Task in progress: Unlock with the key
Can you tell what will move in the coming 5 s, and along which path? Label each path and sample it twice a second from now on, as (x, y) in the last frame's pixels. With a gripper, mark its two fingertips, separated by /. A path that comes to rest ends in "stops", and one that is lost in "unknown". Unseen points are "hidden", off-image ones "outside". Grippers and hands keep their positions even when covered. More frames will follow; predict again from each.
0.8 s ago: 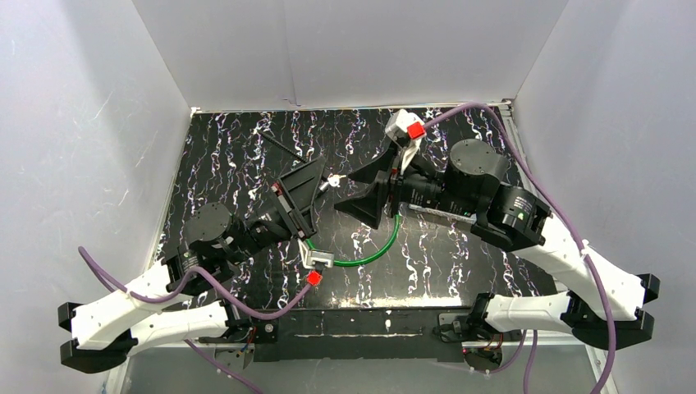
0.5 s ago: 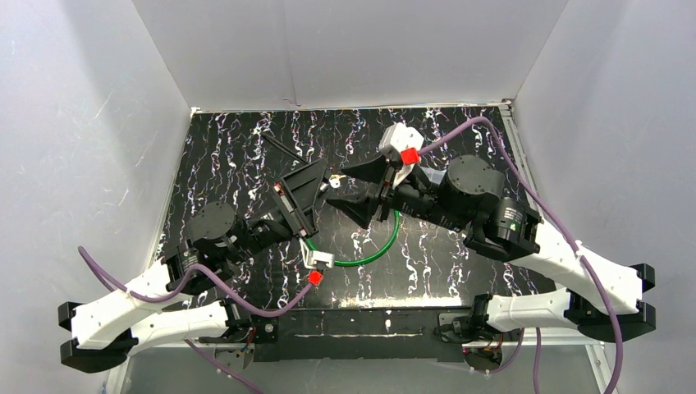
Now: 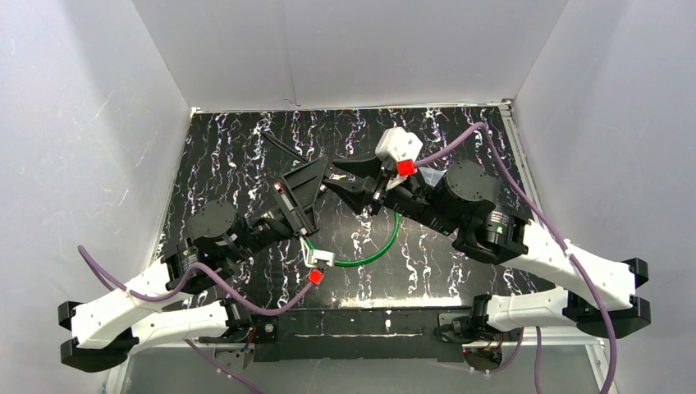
thin black cable lock: (295, 156) (295, 156) (300, 160) (310, 175) (317, 199) (323, 209) (316, 213) (318, 212) (330, 213) (332, 228) (337, 223)
left gripper: (328, 157)/(325, 172) (325, 156)/(323, 171) (323, 156)/(320, 171) (307, 149)/(307, 174) (276, 139)/(286, 198) (286, 161)/(304, 235) (302, 186)/(312, 226) (310, 183)/(315, 215) (303, 157)/(308, 202) (286, 106)/(316, 187) (285, 125)/(309, 154)
right gripper: (332, 162)/(323, 182) (328, 166)/(320, 185) (328, 171)/(322, 185) (332, 183)/(328, 193) (343, 203)/(339, 217) (352, 209)/(349, 223) (345, 213)/(342, 226) (348, 211)/(345, 224) (360, 210)/(357, 222) (356, 219)/(353, 230) (363, 231)/(360, 240)

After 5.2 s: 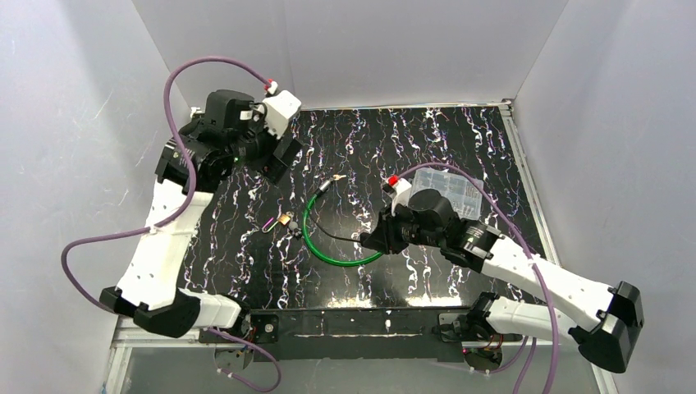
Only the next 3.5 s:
left gripper: (285, 133)/(299, 149) (269, 150)/(279, 158) (265, 166)/(273, 173) (255, 169)/(264, 171) (241, 179)/(253, 180) (243, 185)/(257, 191) (252, 191)/(265, 197) (260, 197)/(272, 201)
right gripper: (364, 235)/(361, 244) (369, 234)/(368, 244) (366, 233)/(365, 248) (371, 203)/(365, 233) (459, 180)/(446, 206) (469, 181)/(458, 206) stops

